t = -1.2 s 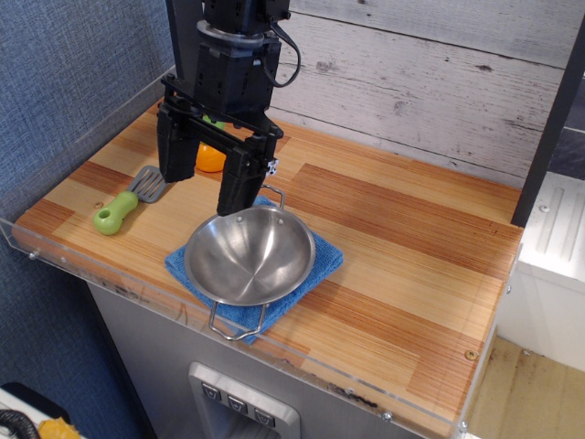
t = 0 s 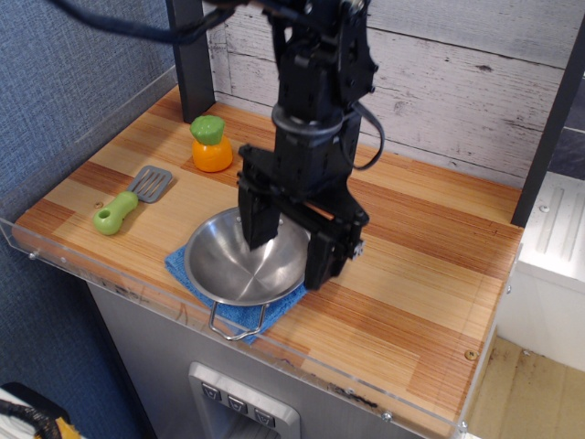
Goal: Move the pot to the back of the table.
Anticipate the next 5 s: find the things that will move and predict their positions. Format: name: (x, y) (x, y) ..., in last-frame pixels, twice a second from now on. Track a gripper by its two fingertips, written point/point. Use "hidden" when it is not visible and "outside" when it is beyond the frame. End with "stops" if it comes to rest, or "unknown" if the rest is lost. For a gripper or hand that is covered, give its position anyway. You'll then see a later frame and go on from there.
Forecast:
steel pot with two handles: (250, 256) (254, 258) (258, 259) (254, 258) (239, 259) (265, 246) (324, 219) (379, 198) (407, 198) (412, 199) (422, 204)
black robot gripper: (259, 245)/(315, 287) (266, 267)/(315, 305) (273, 289)/(315, 323) (278, 292)/(307, 316) (270, 275)/(286, 289) (294, 251)/(308, 262) (354, 228)/(367, 239) (410, 211)/(423, 222) (439, 220)/(452, 234) (426, 218)/(446, 238) (350, 153)/(402, 175)

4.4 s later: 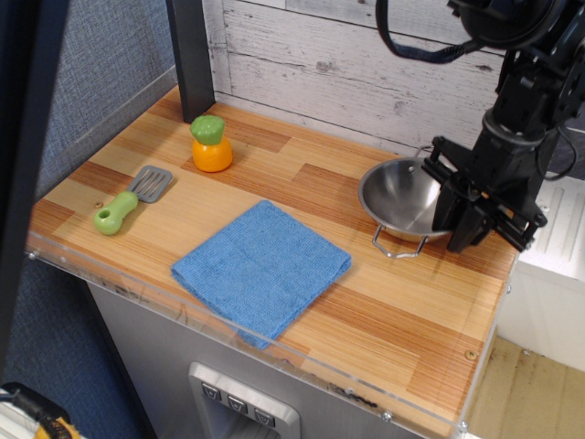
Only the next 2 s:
steel pot with two handles: (410, 198) (420, 203) (426, 206) stops
black robot gripper: (441, 230)/(455, 251) (365, 166)/(411, 188) (299, 132)/(363, 157) (249, 146)/(312, 175) (218, 154)/(282, 186)

